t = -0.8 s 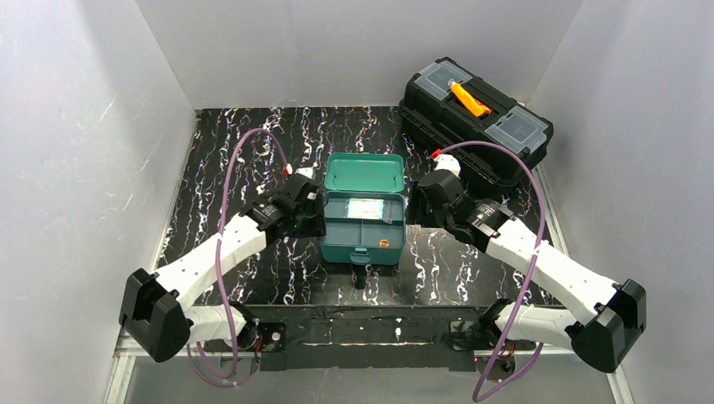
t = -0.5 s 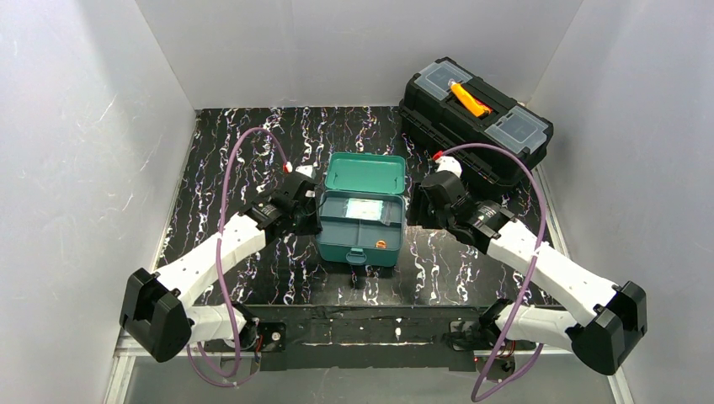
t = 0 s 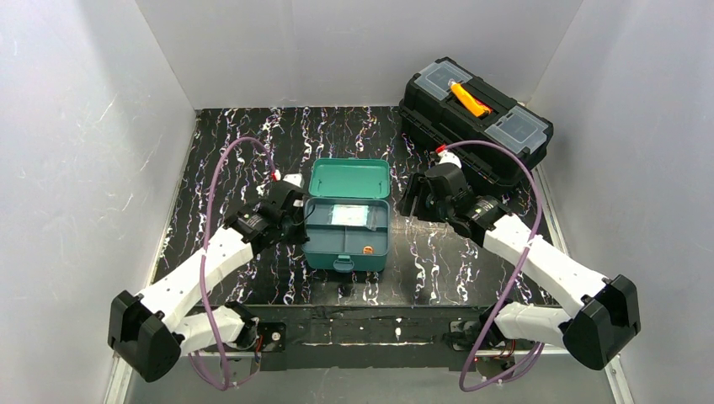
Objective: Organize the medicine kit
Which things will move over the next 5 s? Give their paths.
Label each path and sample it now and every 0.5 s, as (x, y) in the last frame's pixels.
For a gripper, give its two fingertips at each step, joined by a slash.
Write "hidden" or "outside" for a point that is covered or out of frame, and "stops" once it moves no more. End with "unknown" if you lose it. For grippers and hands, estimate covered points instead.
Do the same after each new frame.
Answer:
teal medicine kit box: (347, 215) (340, 224) (337, 228) (336, 228) (335, 226) (334, 225) (334, 224) (334, 232) (334, 240) (334, 247) (334, 248)
robot's left gripper: (304, 235)/(305, 235) (297, 244)/(298, 244) (295, 248)/(295, 248) (294, 250)/(295, 250) (294, 250)/(295, 250) (294, 251)/(295, 251) (294, 250)/(294, 250) (289, 247)/(299, 247) (276, 243)/(299, 244) (268, 248)/(294, 249) (276, 220)/(308, 223)
robot's right gripper: (397, 204)/(419, 209) (379, 199)/(402, 206) (369, 183)/(391, 191) (362, 182)/(381, 190) (356, 177)/(373, 184) (356, 168)/(370, 170) (360, 166)/(372, 160) (359, 183)/(370, 170) (355, 208)/(366, 192) (363, 228)/(377, 212) (377, 253)/(393, 244)

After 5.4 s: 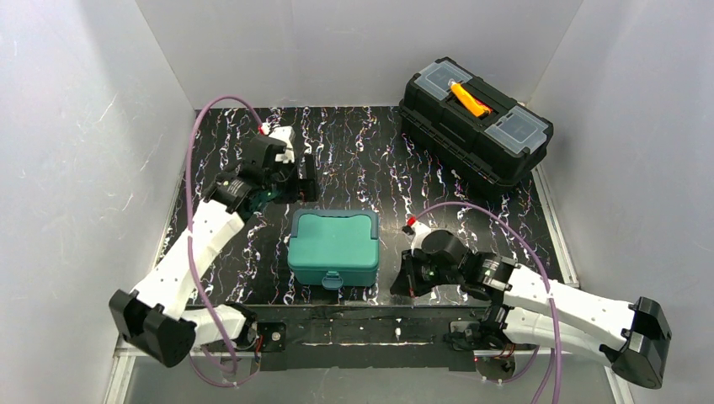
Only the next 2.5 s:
robot's left gripper: (286, 189)/(319, 191) (292, 195)/(320, 193) (295, 214)/(320, 210) (291, 240)/(314, 235) (290, 255)/(310, 250) (275, 231)/(303, 228)
robot's right gripper: (390, 289)/(390, 289) (369, 285)/(369, 285) (369, 271)/(369, 271) (375, 242)/(375, 242) (377, 227)/(377, 227) (388, 231)/(400, 233)

